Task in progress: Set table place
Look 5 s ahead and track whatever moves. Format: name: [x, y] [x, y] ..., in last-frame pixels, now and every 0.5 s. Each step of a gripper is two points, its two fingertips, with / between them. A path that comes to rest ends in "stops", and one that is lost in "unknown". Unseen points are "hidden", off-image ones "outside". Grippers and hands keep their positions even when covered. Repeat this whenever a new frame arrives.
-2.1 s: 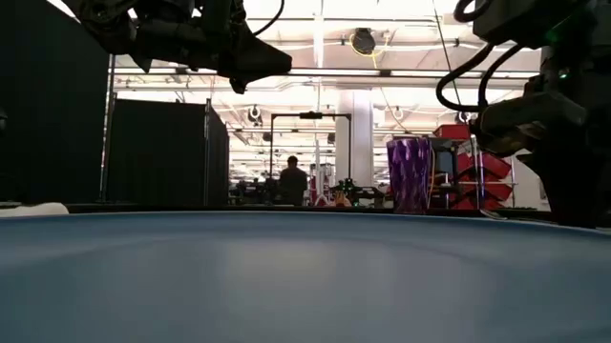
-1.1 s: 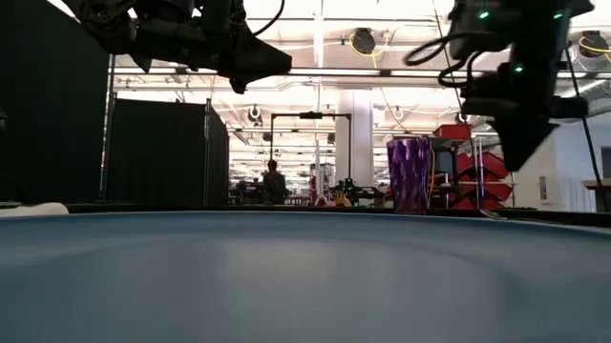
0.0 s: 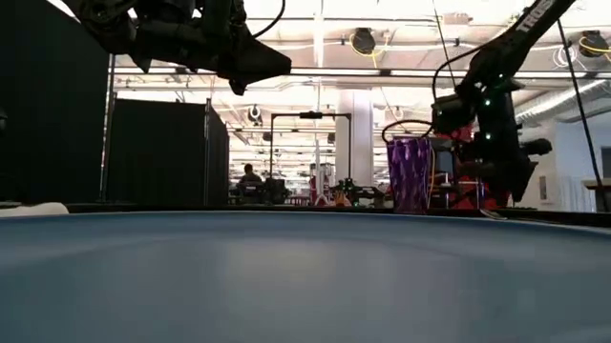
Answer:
right gripper: [500, 202]/[517, 201] [502, 209]/[518, 208] [504, 216]/[519, 215] [505, 219]/[520, 217] [501, 216]/[516, 214] [495, 212]/[510, 209] [503, 209]/[519, 205] [514, 207]/[531, 202] [522, 216]/[542, 214] [513, 220]/[530, 220] [518, 221]/[525, 221]

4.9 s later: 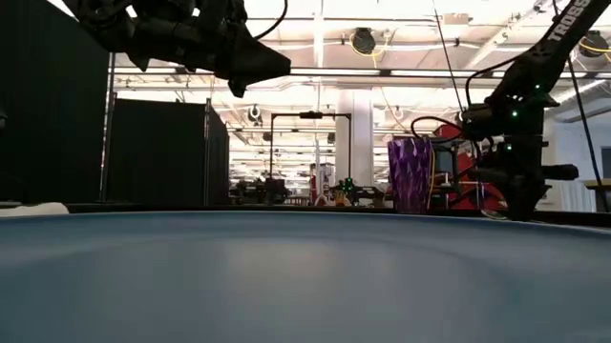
metal fork: [517, 217] [520, 211] [529, 188] [558, 184] hidden [601, 223] stops
right gripper: [517, 221]/[524, 221] [520, 214]/[526, 214] [521, 191]/[527, 191] [555, 186]/[564, 186] outside outside outside outside outside outside [475, 131]/[482, 134]

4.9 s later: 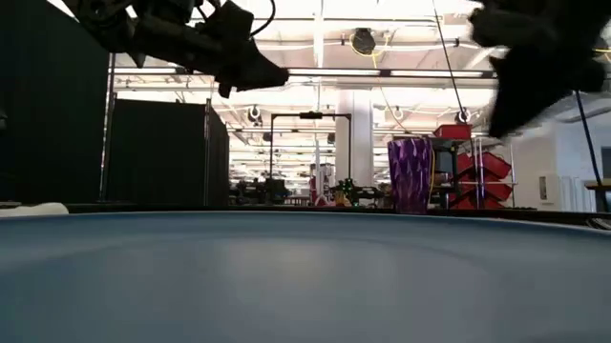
purple faceted cup: [410, 175] [410, 175] [410, 175] [410, 175] [410, 175] [410, 175] [410, 175] [414, 173] [429, 142] [445, 97] [445, 99]
left gripper: [288, 71]/[286, 81] [288, 68]/[286, 76] [271, 60]/[269, 67] [296, 71]/[294, 78] [312, 98]/[311, 103] [322, 114]/[321, 117] [321, 112]/[321, 117] [321, 110]/[322, 117] [329, 105]/[330, 112] [317, 82]/[317, 91] [268, 55]/[267, 65]
right gripper: [491, 134]/[498, 137] [412, 117]/[417, 122] [399, 91]/[405, 96] [410, 108]/[419, 112] [415, 132]/[430, 137] [414, 143]/[432, 148] [411, 147]/[429, 151] [419, 163]/[431, 164] [432, 143]/[438, 143] [446, 107]/[453, 106] [441, 114]/[449, 111]

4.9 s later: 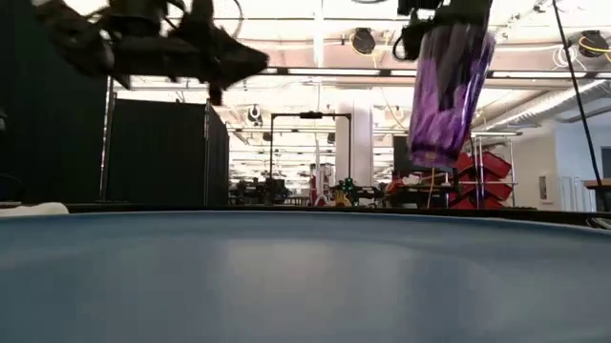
purple faceted cup: [448, 95] [435, 116] [422, 137] [412, 154] stops
left gripper: [268, 56]/[267, 66] [265, 52]/[265, 63] [262, 48]/[262, 60] [260, 45]/[260, 57] [260, 45]/[260, 57] [241, 35]/[241, 46] [213, 28]/[212, 38] [176, 47]/[175, 57] [180, 69]/[179, 79] [177, 78]/[176, 88] [175, 85]/[174, 96]
right gripper: [443, 111]/[451, 108] [432, 129]/[441, 125] [421, 147]/[431, 143] [411, 156]/[422, 151] [403, 130]/[414, 119] outside outside [468, 10]/[482, 9] [456, 36]/[474, 14] [473, 59]/[493, 38] [482, 94]/[503, 76]

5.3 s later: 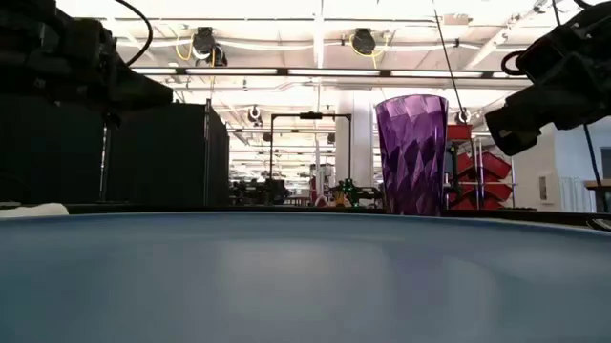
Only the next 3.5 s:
left gripper: [173, 91]/[172, 101] [165, 112]/[164, 121] [157, 119]/[156, 127] [137, 113]/[136, 122] [140, 95]/[141, 105] [142, 76]/[147, 87] [144, 65]/[150, 76] [144, 65]/[150, 76]
right gripper: [485, 116]/[505, 100] [467, 141]/[472, 131] stops

